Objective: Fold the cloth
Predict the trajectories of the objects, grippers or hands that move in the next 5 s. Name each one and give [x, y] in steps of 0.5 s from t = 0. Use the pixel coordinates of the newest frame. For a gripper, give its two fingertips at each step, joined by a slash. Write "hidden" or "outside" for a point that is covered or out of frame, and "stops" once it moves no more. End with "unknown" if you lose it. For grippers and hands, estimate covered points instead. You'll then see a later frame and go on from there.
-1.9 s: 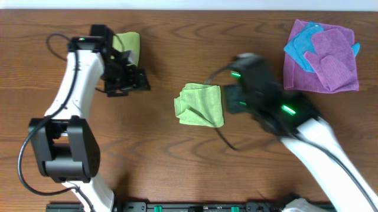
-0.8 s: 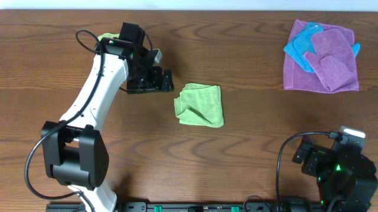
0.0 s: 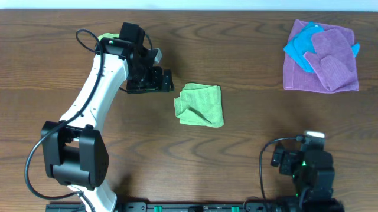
robot's left gripper: [148, 90]/[173, 89] [148, 89]/[173, 89] [148, 92]/[173, 87] [158, 77]/[180, 64] [171, 94]/[190, 80] [178, 94]/[191, 88] [175, 92]/[185, 91] [180, 93]/[187, 93] [187, 87]/[187, 87] [184, 97]/[185, 97] [182, 101]/[182, 101]
robot's right gripper: [280, 143]/[313, 148] [270, 140]/[300, 144] stops

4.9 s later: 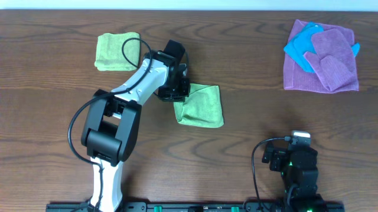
robot's left gripper: [183, 100]/[184, 100] [174, 104]/[175, 104] [167, 108]/[176, 107] [171, 106]/[178, 104] [176, 102]/[177, 102] [178, 97]/[178, 97] [180, 91]/[180, 91] [179, 85]/[185, 84] [177, 91]/[185, 91] [174, 96]/[179, 96] [179, 94]/[180, 94]

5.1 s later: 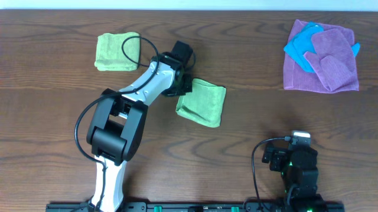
green folded cloth: [201, 102] [203, 96] [203, 98] [203, 98] [199, 98] [179, 96] [171, 95] [171, 95] [171, 95] [171, 95] [167, 92]
robot's left gripper: [181, 91]/[181, 91] [190, 72]/[190, 72] [180, 74]/[202, 72] [185, 91]/[206, 91] [187, 99]/[204, 102] [167, 106]/[182, 95] [150, 112]/[166, 96] [194, 107]/[205, 82] [192, 127]/[202, 104] [173, 140]/[183, 119] [161, 126]/[179, 114]

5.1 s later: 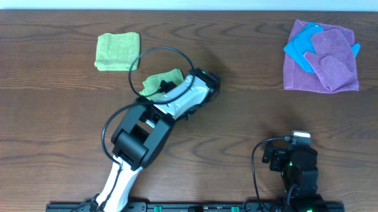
green folded cloth: [166, 91] [163, 82] [160, 82] [158, 82] [158, 82] [155, 81] [154, 77] [150, 70] [146, 64] [126, 41] [106, 17]
robot's left gripper: [156, 122]/[175, 112] [155, 96]/[178, 96] [157, 94]/[181, 95] [151, 103]/[173, 114] [156, 82]/[167, 103] [156, 92]/[159, 99] [157, 94]/[157, 95] [154, 77]/[154, 78] [141, 63]/[141, 64] [130, 31]/[130, 32] [89, 5]/[90, 5]

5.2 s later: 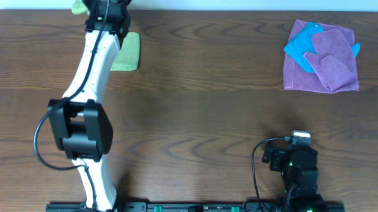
green folded cloth: [98, 8] [109, 16] [112, 31] [111, 45] [120, 48] stops
robot's left gripper: outside [105, 8]/[105, 8] [106, 22]/[106, 22] [102, 43]/[103, 44] [116, 46]/[117, 47] [110, 41]/[118, 57] [95, 23]/[106, 48] [72, 21]/[106, 38] [43, 101]/[90, 104] [76, 133]/[113, 133] [94, 153]/[124, 152]

